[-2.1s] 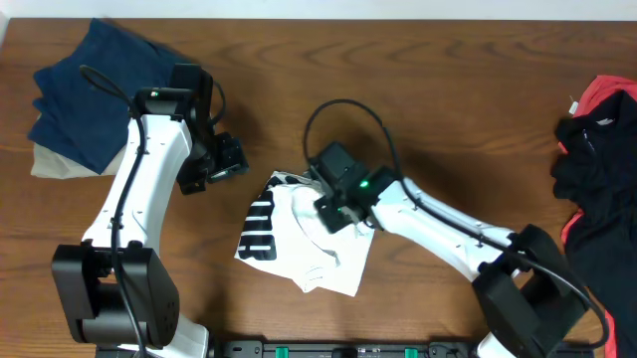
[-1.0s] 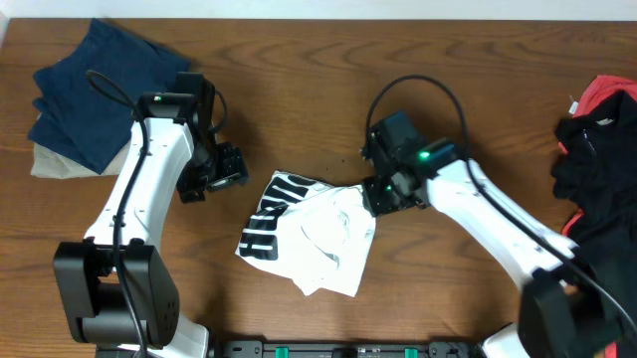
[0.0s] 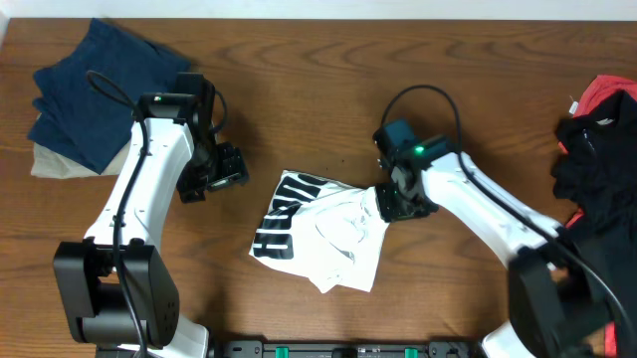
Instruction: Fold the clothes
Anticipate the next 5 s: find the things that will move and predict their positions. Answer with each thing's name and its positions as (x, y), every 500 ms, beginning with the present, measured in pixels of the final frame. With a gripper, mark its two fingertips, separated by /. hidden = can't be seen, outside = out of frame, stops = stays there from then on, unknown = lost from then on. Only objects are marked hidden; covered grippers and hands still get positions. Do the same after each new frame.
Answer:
white T-shirt with black lettering: (322, 229) (322, 229) (322, 229) (327, 234) (330, 236) (330, 236) (336, 240) (338, 240) (338, 240) (335, 244) (335, 245)
left gripper: (189, 198)/(245, 179) (189, 198)/(245, 179) (189, 198)/(245, 179) (189, 198)/(245, 179) (192, 201)/(249, 184) (237, 206)/(293, 199) (246, 232)/(302, 232) (249, 236)/(303, 233) (260, 194)/(310, 190) (262, 207)/(306, 207) (251, 233)/(301, 229)
right gripper: (385, 217)/(379, 193) (339, 233)/(331, 211) (320, 243)/(314, 229) (357, 249)/(351, 235) (383, 244)/(374, 219) (381, 247)/(371, 219) (390, 253)/(383, 229) (394, 245)/(389, 220) (386, 250)/(379, 226) (382, 277)/(376, 254) (395, 255)/(390, 232)

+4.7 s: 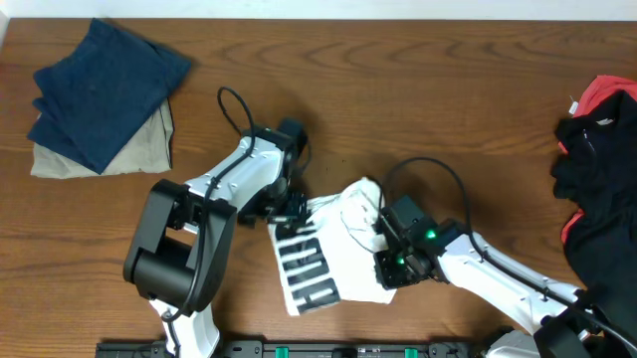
white T-shirt with black lettering: (333, 248) (336, 244) (336, 244) (338, 246) (333, 231) (270, 153) (172, 105) (112, 103) stops
left gripper: (261, 218)/(302, 220) (245, 243)/(301, 235) (241, 179)/(303, 177) (291, 207)/(330, 207) (303, 209)/(321, 207) (245, 142)/(253, 138) (142, 102)/(150, 96) (72, 110)/(88, 91) (111, 124)/(151, 94) (183, 158)/(239, 142) (181, 202)/(242, 194)
right gripper: (385, 284)/(379, 262) (401, 235)/(397, 212) (402, 242)/(398, 218) (407, 244)/(404, 218) (410, 245)/(407, 219) (412, 246)/(410, 222) (414, 248)/(412, 226) (408, 248)/(406, 223) (403, 233)/(400, 204) (421, 223)/(420, 195) (449, 230)/(475, 211)

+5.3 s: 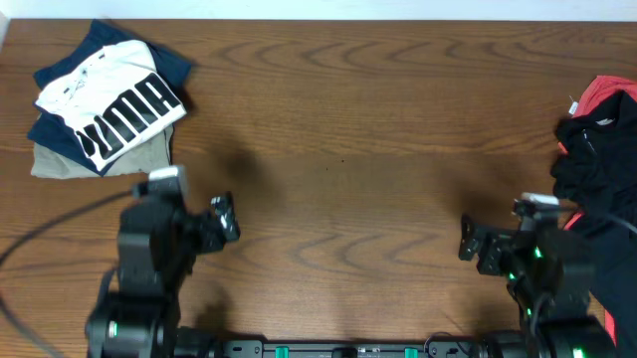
left gripper: (169, 199)/(230, 193) (162, 221)/(222, 216) (162, 221)/(222, 216) (162, 221)/(222, 216) (162, 221)/(222, 216) (162, 221)/(222, 216) (163, 223)/(223, 218) (169, 233)/(227, 229) (178, 202)/(231, 198) stops
right gripper: (465, 215)/(524, 211) (470, 226)/(527, 222) (470, 237)/(528, 233) (471, 209)/(536, 204) (464, 203)/(526, 199) stops

